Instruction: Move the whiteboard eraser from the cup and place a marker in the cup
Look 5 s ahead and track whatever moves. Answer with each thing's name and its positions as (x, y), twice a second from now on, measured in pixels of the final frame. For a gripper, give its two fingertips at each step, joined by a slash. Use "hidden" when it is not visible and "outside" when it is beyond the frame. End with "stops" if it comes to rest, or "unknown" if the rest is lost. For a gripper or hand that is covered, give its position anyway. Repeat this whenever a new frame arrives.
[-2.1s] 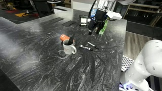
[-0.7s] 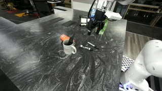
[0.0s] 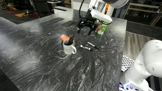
black whiteboard eraser: (70, 43) (70, 43) (70, 43) (69, 43) (67, 42) (66, 40) (66, 31) (72, 25) (80, 23) (85, 29) (87, 35)
white mug: (69, 47) (69, 47) (69, 47) (68, 47) (67, 47) (66, 47) (65, 47) stops
gripper: (88, 34)/(79, 33) (83, 38)/(73, 35) (77, 39)/(67, 36) (73, 41)/(66, 39) (71, 40)/(68, 39) (68, 38)/(65, 37) (69, 28)/(65, 27) (76, 16)/(73, 14) (84, 20)/(82, 18) (90, 26)/(88, 24) (90, 31)/(87, 26)

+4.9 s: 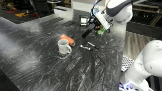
black whiteboard eraser: (87, 33) (89, 38) stops
gripper: (90, 30)/(88, 26) (90, 34)/(83, 28) (95, 38)/(86, 35) (96, 35)/(87, 36) (90, 39)/(84, 43) (88, 42)/(84, 48) (88, 44)/(85, 49) (86, 44)/(83, 49) (87, 44)/(83, 49) (86, 45)/(82, 49) (85, 47)/(83, 48)

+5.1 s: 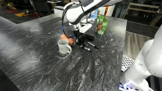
thick black and white marker: (86, 49) (85, 48) (83, 47) (74, 42) (70, 39) (64, 38) (61, 37) (62, 39) (63, 44) stops
gripper: (84, 47)/(83, 48) (83, 47)/(83, 47) (80, 44)/(79, 45) (71, 38)/(70, 39) (68, 35)/(67, 36) (61, 33)/(60, 34) (58, 31)/(56, 32) (60, 35)/(58, 36) (66, 34)/(60, 36) (75, 32)/(65, 35) (86, 33)/(77, 35)

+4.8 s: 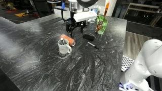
thin grey marker with black cap: (93, 45) (93, 45) (93, 45) (93, 45) (93, 45) (93, 45) (93, 45) (94, 45) (94, 45) (92, 46) (86, 43)
gripper: (81, 32)/(71, 36) (93, 32)/(84, 34) (97, 37)/(88, 39) (97, 40)/(90, 43) (94, 39)/(88, 43) (93, 40)/(88, 44) (92, 41)/(87, 45) (91, 42)/(89, 43) (91, 42)/(90, 43) (88, 43)/(87, 43) (82, 38)/(81, 38)

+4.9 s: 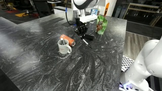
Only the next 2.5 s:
thin grey marker with black cap: (87, 43) (81, 40) (72, 37) (65, 35) (63, 36) (61, 37)
gripper: (83, 39)/(82, 39) (77, 34)/(76, 34) (69, 31)/(68, 31) (61, 26)/(60, 26) (59, 28)/(58, 29) (60, 31)/(58, 32)

